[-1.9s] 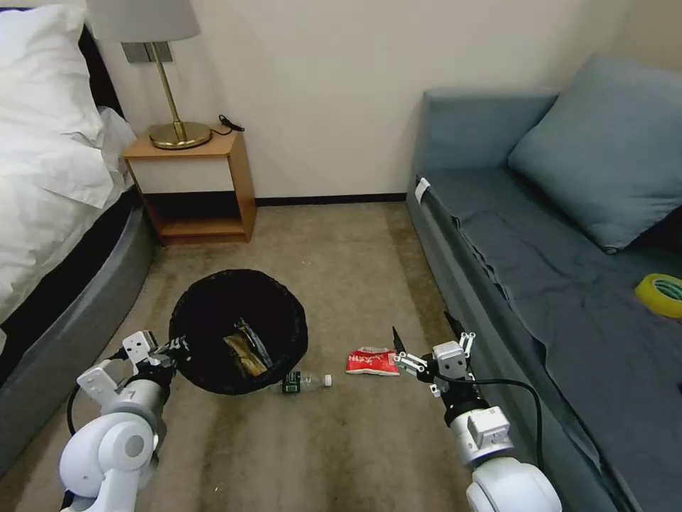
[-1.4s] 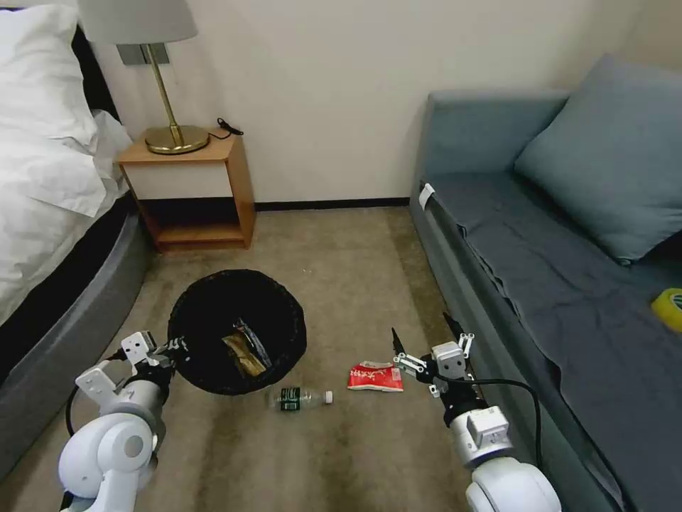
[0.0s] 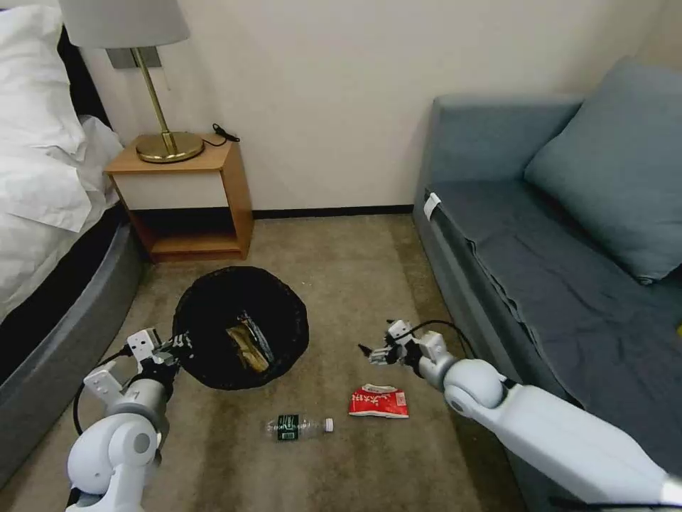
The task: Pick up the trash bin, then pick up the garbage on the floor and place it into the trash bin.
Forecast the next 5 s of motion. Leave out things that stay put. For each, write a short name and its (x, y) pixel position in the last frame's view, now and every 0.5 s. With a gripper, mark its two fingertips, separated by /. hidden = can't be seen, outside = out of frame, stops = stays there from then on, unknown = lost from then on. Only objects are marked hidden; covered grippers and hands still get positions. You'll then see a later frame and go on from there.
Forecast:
trash bin with black liner: (241, 327) (236, 330) (233, 330) (229, 331) (226, 333) (227, 331) (226, 331) (227, 333) (235, 341) (247, 348) (250, 349)
red and white crushed paper packaging: (378, 402) (378, 402) (378, 402) (378, 402) (378, 402) (377, 400) (380, 391) (383, 364) (351, 285) (287, 235) (260, 290)
robot's left gripper: (189, 328)/(190, 327) (183, 330)/(184, 329) (181, 330)/(183, 329) (178, 332)/(179, 331) (174, 333)/(176, 332) (175, 331)/(176, 330) (175, 330)/(176, 329) (176, 332)/(177, 331) (185, 339)/(186, 338) (198, 343)/(199, 342) (206, 346)/(207, 345)
robot's right gripper: (398, 323)/(368, 346) (387, 351)/(369, 380) (397, 364)/(388, 394) (392, 374)/(383, 404) (383, 380)/(373, 409) (383, 382)/(374, 403) (381, 382)/(376, 393) (383, 355)/(383, 355) (356, 280)/(356, 280) (294, 228)/(294, 228) (248, 294)/(248, 294)

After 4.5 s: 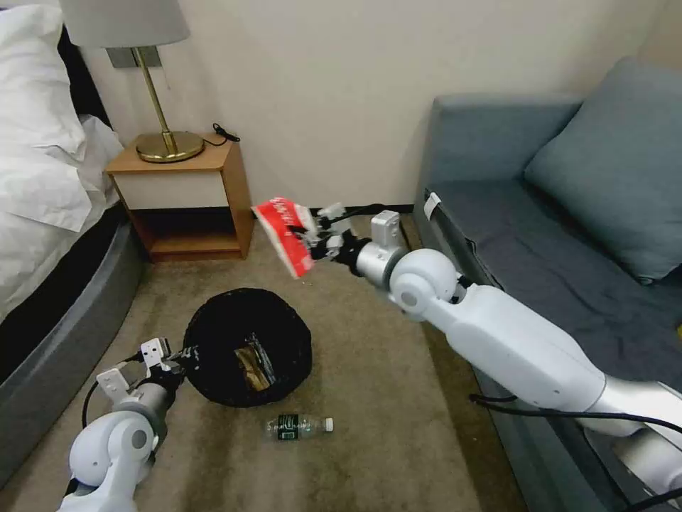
trash bin with black liner: (247, 348) (250, 349) (254, 350) (223, 349) (197, 347) (183, 345) (176, 341) (170, 342) (164, 342) (166, 342) (173, 342)
red and white crushed paper packaging: (287, 235) (260, 290) (233, 346) (209, 362) (188, 371) (175, 369) (169, 365) (163, 365) (157, 366) (158, 366) (165, 365)
clear plastic bottle with green label: (298, 427) (298, 427) (298, 427) (298, 427) (298, 427) (298, 427) (298, 427) (298, 428) (298, 430) (301, 421) (306, 403)
robot's left gripper: (198, 343)/(199, 342) (206, 346)/(207, 345) (202, 346)/(203, 346) (191, 345)/(193, 344) (140, 349)/(142, 348) (130, 348)/(132, 347) (120, 340)/(121, 339) (113, 343)/(114, 342) (106, 344)/(108, 343) (108, 342)/(109, 342) (112, 343)/(113, 342)
robot's right gripper: (294, 228)/(294, 228) (248, 294)/(248, 294) (247, 319)/(239, 327) (257, 305)/(232, 330) (299, 309)/(272, 342) (313, 353)/(299, 391) (309, 385)/(298, 423) (310, 411)/(302, 451) (312, 411)/(303, 449) (315, 410)/(306, 442) (313, 417)/(308, 431)

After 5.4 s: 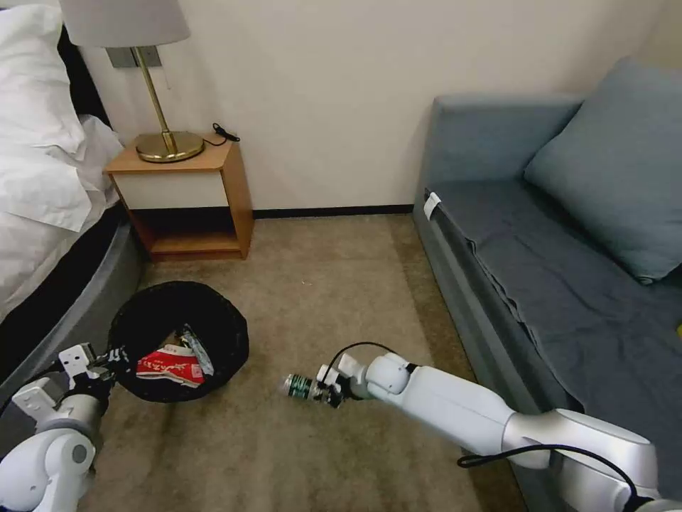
trash bin with black liner: (178, 342) (194, 342) (223, 348) (256, 354) (265, 356) (264, 355) (263, 357) (263, 360) (264, 366) (251, 379) (245, 380)
red and white crushed paper packaging: (170, 365) (186, 365) (214, 370) (246, 378) (255, 380) (254, 381) (254, 378) (254, 380) (254, 385) (242, 396) (237, 393)
clear plastic bottle with green label: (310, 389) (324, 308) (292, 279) (247, 263) (228, 311) (235, 340) (265, 355) (270, 359) (270, 367) (257, 383) (250, 384)
robot's left gripper: (122, 342)/(124, 341) (141, 340)/(142, 340) (179, 347)/(180, 346) (206, 351)/(207, 350) (219, 353)/(220, 352) (212, 352)/(214, 351) (211, 356)/(212, 355) (209, 360)/(210, 359) (215, 368)/(216, 367) (197, 378)/(198, 377) (193, 383)/(199, 379)
robot's right gripper: (321, 393)/(317, 401) (337, 313)/(332, 319) (324, 256)/(317, 261) (265, 279)/(257, 286) (241, 328)/(233, 336) (262, 332)/(244, 352) (282, 312)/(247, 344) (350, 283)/(311, 306) (405, 290)/(361, 314) (410, 305)/(363, 325) (416, 310)/(366, 328)

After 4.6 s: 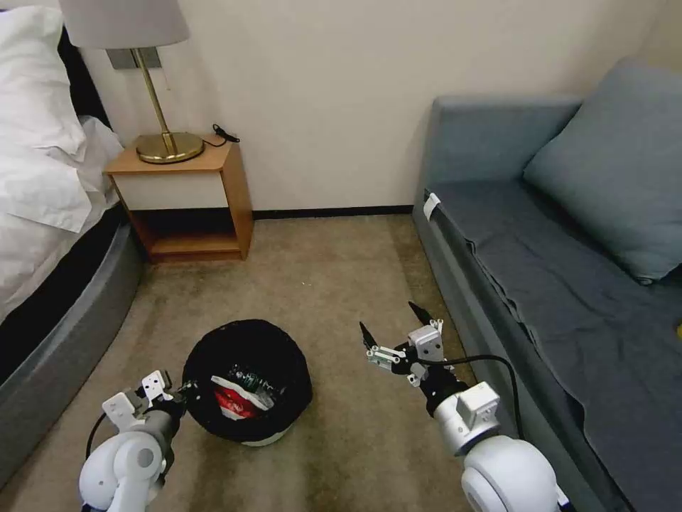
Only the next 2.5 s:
robot's left gripper: (196, 380)/(197, 379) (188, 383)/(198, 377) (157, 369)/(193, 356) (160, 343)/(212, 340) (194, 374)/(246, 369) (203, 363)/(257, 359)
robot's right gripper: (412, 306)/(364, 327) (417, 311)/(367, 328) (438, 307)/(387, 322) (459, 321)/(405, 333) (458, 329)/(403, 339) (457, 331)/(401, 341)

